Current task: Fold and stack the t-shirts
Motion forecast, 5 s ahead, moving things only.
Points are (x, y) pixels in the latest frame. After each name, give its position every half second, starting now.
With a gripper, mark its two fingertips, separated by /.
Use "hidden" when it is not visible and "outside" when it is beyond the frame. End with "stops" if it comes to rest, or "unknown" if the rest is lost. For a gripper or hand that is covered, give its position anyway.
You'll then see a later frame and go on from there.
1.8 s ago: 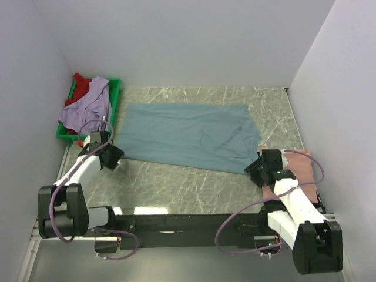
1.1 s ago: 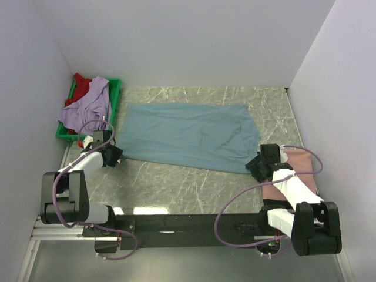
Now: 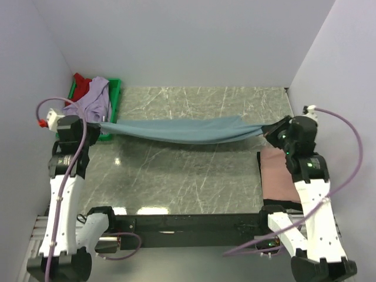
teal t-shirt: (186, 130) (180, 137) (179, 108) (182, 106) (186, 108) (188, 131) (185, 137) stops
robot's left gripper: (97, 124)/(97, 124) (78, 84)/(78, 84) (101, 52)/(101, 52) (92, 41)/(92, 41) (113, 121)/(113, 121) (111, 152)/(111, 152) (107, 165)/(107, 165) (100, 165)/(106, 155) (111, 140)/(116, 134) (118, 150)/(120, 147) (118, 148)/(118, 148)
robot's right gripper: (264, 127)/(264, 127) (284, 97)/(284, 97) (259, 47)/(259, 47) (269, 41)/(269, 41) (250, 124)/(250, 124) (245, 167)/(245, 167) (249, 177)/(249, 177) (249, 169)/(256, 177) (237, 140)/(246, 145) (234, 142)/(243, 146) (234, 142)/(242, 146)

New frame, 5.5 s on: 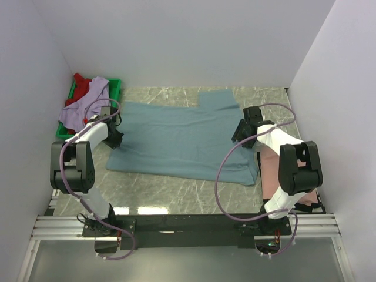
robot's left gripper: (118, 146)/(118, 146) (119, 145)/(119, 145) (119, 144)/(119, 144) (119, 145)/(119, 145) (118, 143)/(118, 143) (116, 144)/(116, 144) (114, 144)/(114, 144) (111, 146)/(118, 136) (112, 142)/(120, 133) stops
robot's right gripper: (234, 141)/(242, 146) (233, 138)/(239, 141) (235, 139)/(236, 140) (236, 133)/(236, 133) (241, 128)/(241, 128) (244, 129)/(244, 129) (246, 128)/(246, 128) (240, 133)/(249, 138) (217, 129)/(224, 131) (214, 137)/(219, 139) (213, 138)/(215, 139)

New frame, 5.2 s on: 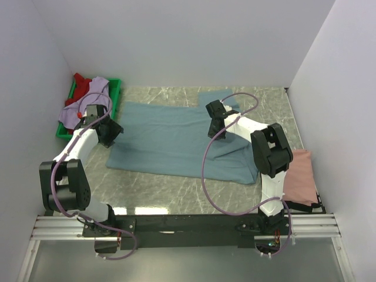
robot's left gripper: (114, 142)/(122, 132) (115, 142)/(122, 132) (114, 142)/(122, 132) (115, 141)/(123, 131) (123, 108)/(129, 102) (125, 104)/(131, 100) (125, 101)/(131, 97) (126, 101)/(131, 98) (125, 103)/(130, 99) (126, 104)/(130, 101) (127, 104)/(128, 103)
robot's right gripper: (214, 139)/(214, 139) (209, 136)/(209, 136) (201, 133)/(201, 133) (195, 133)/(203, 133) (220, 105)/(229, 109) (221, 103)/(228, 107) (222, 101)/(229, 105) (227, 102)/(233, 106) (229, 99)/(234, 104) (235, 96)/(239, 101) (233, 98)/(238, 103)

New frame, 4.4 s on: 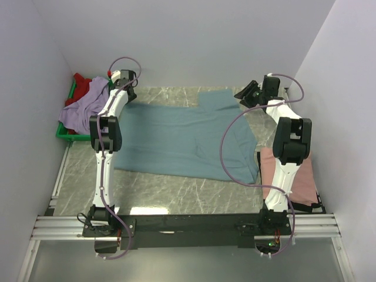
teal t-shirt: (184, 139) (184, 139) (184, 139) (184, 139) (184, 139) (184, 139) (185, 138) (185, 139) (184, 142) (184, 147) (184, 149)
robot's left gripper: (126, 103)/(130, 100) (126, 105)/(129, 103) (128, 103)/(128, 103) (129, 103)/(129, 103) (130, 103)/(130, 103) (131, 103)/(131, 103) (129, 102)/(129, 102) (124, 99)/(124, 99) (122, 106)/(122, 106) (119, 114)/(119, 114) (118, 118)/(118, 118)
robot's right gripper: (235, 96)/(239, 102) (233, 97)/(238, 102) (234, 102)/(239, 107) (242, 94)/(248, 99) (236, 100)/(240, 104) (234, 104)/(234, 104) (239, 98)/(239, 98) (241, 98)/(241, 98) (243, 109)/(243, 109) (244, 126)/(244, 126) (244, 138)/(244, 138)

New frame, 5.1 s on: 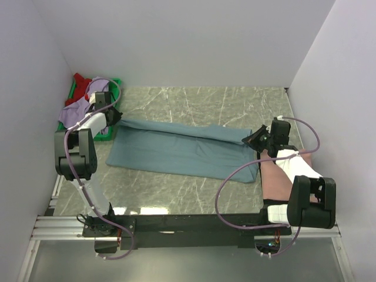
robot's left gripper: (118, 119)/(118, 119) (117, 121)/(117, 121) (113, 129)/(115, 126) (118, 117)/(120, 114) (128, 121)/(130, 120) (128, 121)/(130, 119) (129, 121)/(131, 119) (129, 124)/(131, 122) stops
robot's right gripper: (243, 140)/(243, 140) (243, 145)/(243, 145) (242, 148)/(242, 148) (241, 138)/(246, 142) (242, 129)/(248, 133) (242, 136)/(248, 140) (243, 137)/(243, 137) (233, 136)/(233, 136) (222, 158)/(222, 158) (226, 170)/(226, 170) (230, 171)/(230, 171)

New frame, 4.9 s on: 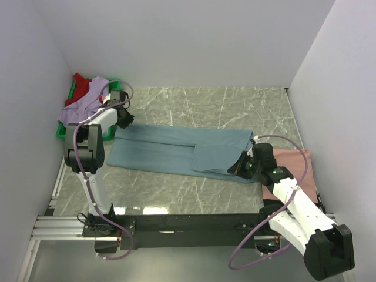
teal t-shirt: (184, 152) (184, 152) (184, 152) (184, 152) (184, 152) (184, 152) (184, 152) (184, 151) (186, 150) (193, 150) (194, 156)
robot's left gripper: (129, 125)/(131, 123) (128, 127)/(130, 125) (128, 130)/(130, 129) (127, 133)/(129, 131) (125, 137)/(127, 135) (125, 135)/(127, 133) (138, 141)/(140, 140) (140, 152)/(141, 151) (142, 155)/(143, 154) (169, 170)/(169, 169) (168, 171)/(175, 170)
robot's right gripper: (228, 171)/(228, 171) (233, 171)/(233, 171) (235, 172)/(235, 172) (236, 172)/(236, 172) (236, 171)/(236, 171) (234, 169)/(240, 172) (228, 151)/(234, 154) (223, 150)/(230, 153) (220, 138)/(226, 140) (217, 122)/(223, 123) (215, 110)/(226, 112)

